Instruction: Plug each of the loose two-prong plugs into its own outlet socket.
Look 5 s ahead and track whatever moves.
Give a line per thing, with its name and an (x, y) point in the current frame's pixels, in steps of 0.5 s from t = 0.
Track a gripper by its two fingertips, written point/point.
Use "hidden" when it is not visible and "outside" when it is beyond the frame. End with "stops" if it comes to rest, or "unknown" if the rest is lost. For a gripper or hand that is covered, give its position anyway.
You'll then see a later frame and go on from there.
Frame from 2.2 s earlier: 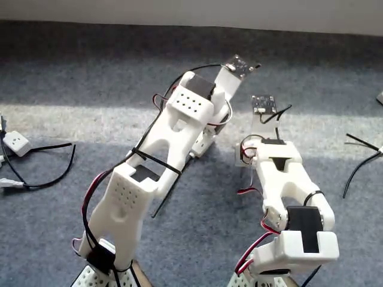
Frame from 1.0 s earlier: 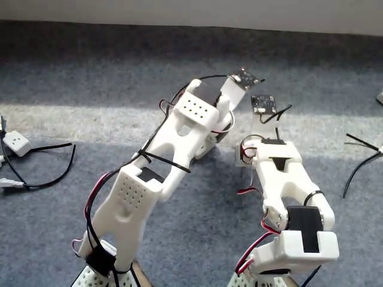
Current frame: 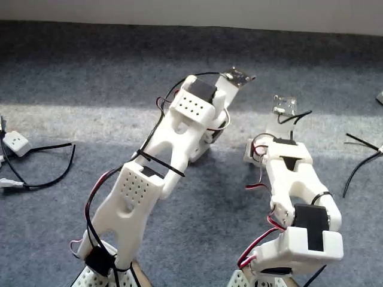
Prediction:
white outlet socket with black cord: (199, 149) (196, 153) (195, 155) (194, 155) (189, 159) (190, 160) (185, 120) hidden hidden hidden (188, 75)
left gripper: (197, 137)/(206, 142) (194, 142)/(203, 147) (193, 144)/(202, 149) (193, 144)/(202, 149) (187, 150)/(197, 155) (190, 152)/(199, 157) (183, 110)/(192, 114) (181, 61)/(191, 64) (175, 67)/(186, 71) (143, 55)/(163, 54) (111, 43)/(140, 37)
right gripper: (266, 162)/(272, 163) (274, 162)/(280, 163) stops

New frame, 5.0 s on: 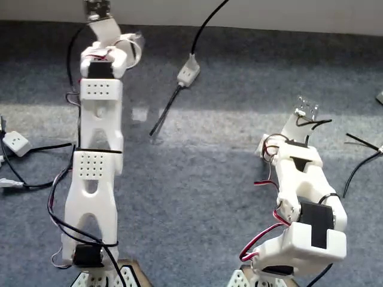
white outlet socket with black cord: (1, 124) hidden (1, 124) (1, 124) (1, 124) (1, 122) hidden (29, 74) (139, 75) (176, 120) (214, 164)
white outlet socket with black cord: (17, 143) hidden (17, 143) (17, 143) (17, 143) (17, 143) (25, 136) stops
white plug with black cord: (2, 160) hidden (2, 160) (2, 160) (2, 165) (2, 160) (4, 116) hidden (4, 116) stops
left gripper: (111, 43)/(140, 37) outside outside outside outside outside outside outside (128, 71)/(150, 72) (167, 114)/(187, 120) (206, 157)/(224, 169)

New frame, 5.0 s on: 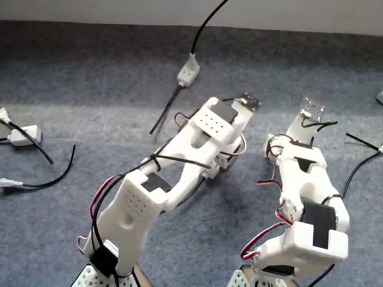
white plug with black cord: (12, 183) (12, 183) (12, 183) (12, 183) (12, 183) (12, 183) (13, 179) (15, 170) (16, 165) stops
left gripper: (206, 157)/(224, 169) (202, 157)/(230, 178) (144, 88)/(180, 93) (30, 110)/(68, 103) (1, 156)/(33, 147) (1, 184)/(23, 175) (2, 186)/(18, 178) (1, 174)/(17, 164) (4, 165)/(22, 152) (10, 160)/(26, 148) (8, 163)/(19, 153)

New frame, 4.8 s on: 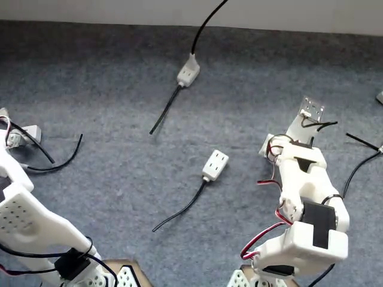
white plug with black cord: (16, 165) (16, 165) (17, 168) (17, 155) (53, 140) (112, 136) (160, 135) (168, 138) (175, 141) (184, 148) (186, 151)
left gripper: (8, 159)/(21, 149) (7, 169)/(17, 159) (11, 172)/(19, 164) (11, 158)/(19, 151) (46, 138)/(57, 134) (109, 130)/(121, 131) (157, 127)/(169, 132) (164, 131)/(177, 136) (172, 134)/(185, 140) (181, 142)/(194, 147) (184, 143)/(196, 149)

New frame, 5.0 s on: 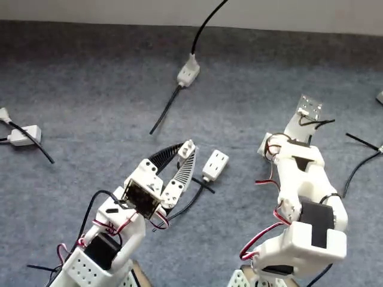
white plug with black cord: (186, 151) (195, 163) (195, 163) (206, 173) (199, 163) (199, 164) (198, 164) (190, 163) hidden hidden hidden
left gripper: (184, 143)/(196, 149) (193, 157)/(204, 164) (193, 157)/(203, 164) (205, 167)/(213, 177) (196, 159)/(206, 167) (197, 159)/(207, 166) (196, 159)/(205, 166) (186, 160)/(196, 166) (183, 139)/(194, 143) (181, 117)/(191, 119) (186, 123)/(196, 123)
right gripper: (276, 160)/(282, 162) (250, 117)/(256, 115) (199, 156)/(203, 154) (183, 182)/(186, 178) (189, 166)/(192, 163) (207, 153)/(211, 149) (230, 144)/(234, 141) (269, 154)/(273, 152) (273, 152)/(276, 151) (276, 151)/(279, 150) (277, 151)/(281, 149)

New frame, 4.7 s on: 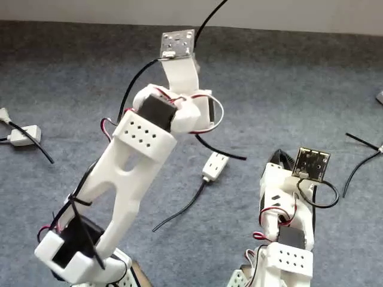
left gripper: (180, 109)/(190, 109) (191, 133)/(200, 132) (202, 157)/(210, 154) (200, 158)/(207, 154) (206, 160)/(213, 157) (208, 160)/(214, 157) (205, 158)/(212, 155) (209, 159)/(216, 157) (209, 163)/(217, 161) (209, 164)/(216, 162) (206, 161)/(214, 158)

